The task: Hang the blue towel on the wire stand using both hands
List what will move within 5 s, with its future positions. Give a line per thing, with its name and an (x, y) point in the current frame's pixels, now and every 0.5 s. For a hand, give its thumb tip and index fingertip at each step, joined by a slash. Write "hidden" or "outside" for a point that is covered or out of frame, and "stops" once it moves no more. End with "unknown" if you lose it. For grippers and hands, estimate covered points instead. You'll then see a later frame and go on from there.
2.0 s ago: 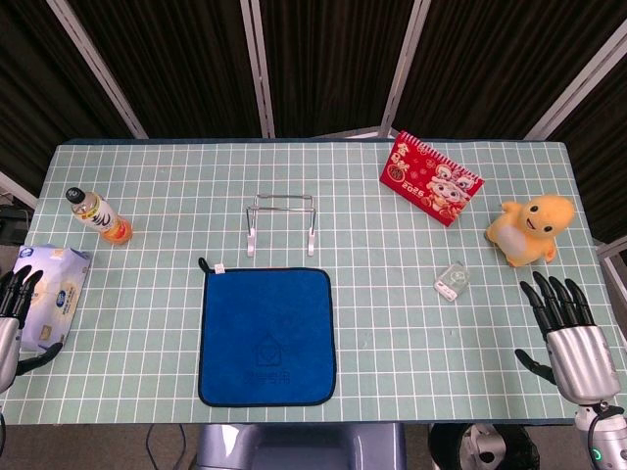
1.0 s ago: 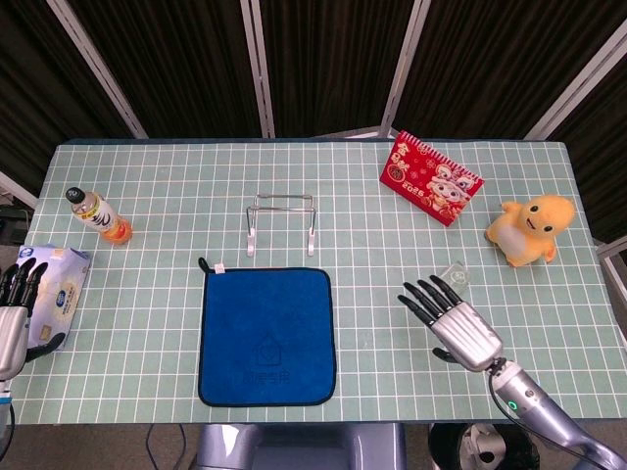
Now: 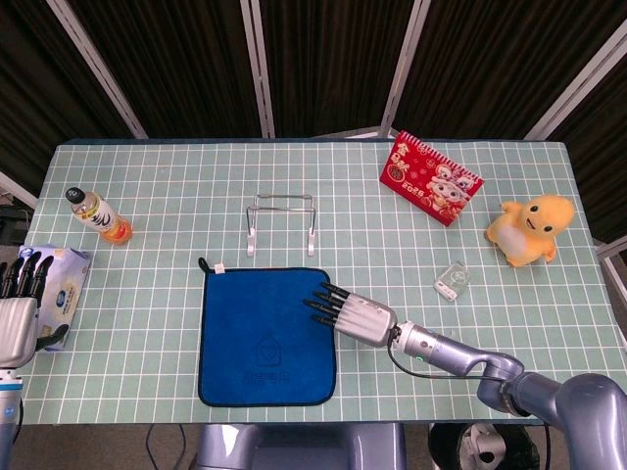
left hand: (68, 326)/(52, 257) (70, 328)/(57, 258) (74, 329)/(61, 260) (72, 329)/(60, 259) (72, 328)/(59, 259) (80, 328)/(73, 260) (130, 333)/(141, 289) (174, 340)/(196, 315) (190, 338)/(214, 316) (197, 335)/(220, 314) (207, 331)/(226, 310)
right hand: (345, 333)/(312, 317) (350, 333)/(323, 320) (340, 333)/(312, 323) (326, 336)/(297, 328) (317, 335)/(290, 325) (310, 335)/(293, 326) (309, 334)/(299, 326) (312, 330)/(302, 322) (315, 328)/(304, 320) (316, 325)/(306, 317) (319, 323)/(309, 314)

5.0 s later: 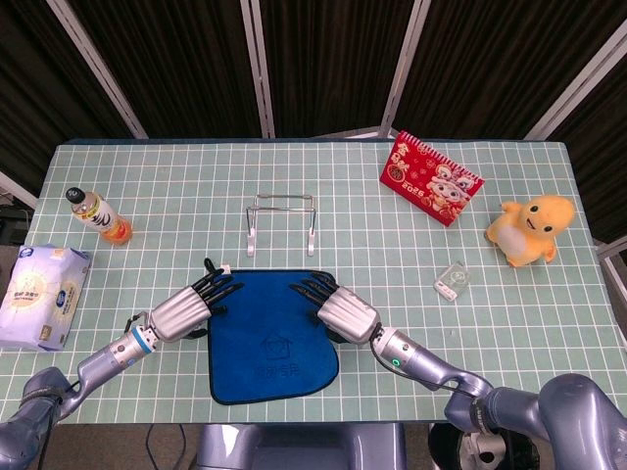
blue towel: (272, 336) (276, 334) (280, 333) (281, 332) (282, 328) (283, 309) (279, 270) (274, 227) (270, 200) (275, 194) (278, 212)
left hand: (207, 331)/(226, 310) (215, 329)/(233, 311) (220, 328)/(235, 313) (224, 324)/(235, 315) (226, 319)/(235, 313) (224, 296)/(232, 289) (222, 250)/(229, 241) (222, 197)/(229, 187) (215, 170)/(221, 160) (212, 167)/(217, 158) (209, 190)/(214, 181)
right hand: (319, 323)/(309, 314) (323, 321)/(313, 313) (326, 319)/(316, 311) (328, 319)/(319, 311) (328, 315)/(320, 308) (326, 294)/(317, 286) (318, 246)/(309, 237) (316, 196)/(307, 186) (318, 169)/(309, 160) (328, 165)/(319, 156) (337, 187)/(330, 178)

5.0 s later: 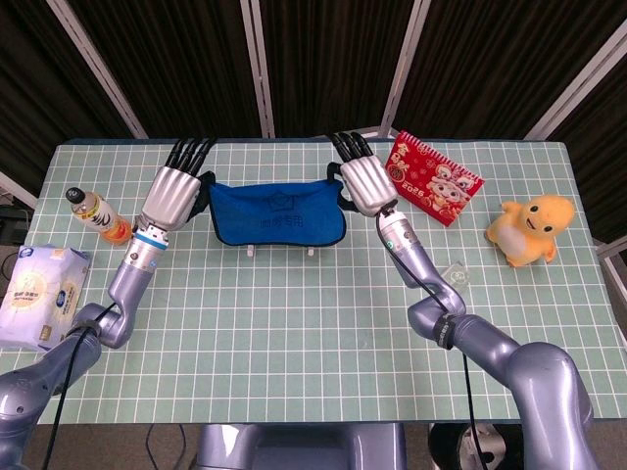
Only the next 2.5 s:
left hand: (209, 190)/(214, 181) (212, 201)/(216, 191) (211, 205)/(214, 195) (207, 211)/(213, 197) (193, 214)/(202, 161) (147, 223)/(148, 161)
right hand: (337, 187)/(330, 178) (344, 197)/(337, 187) (344, 202)/(337, 192) (339, 208)/(331, 186) (344, 218)/(330, 164) (390, 234)/(374, 178)

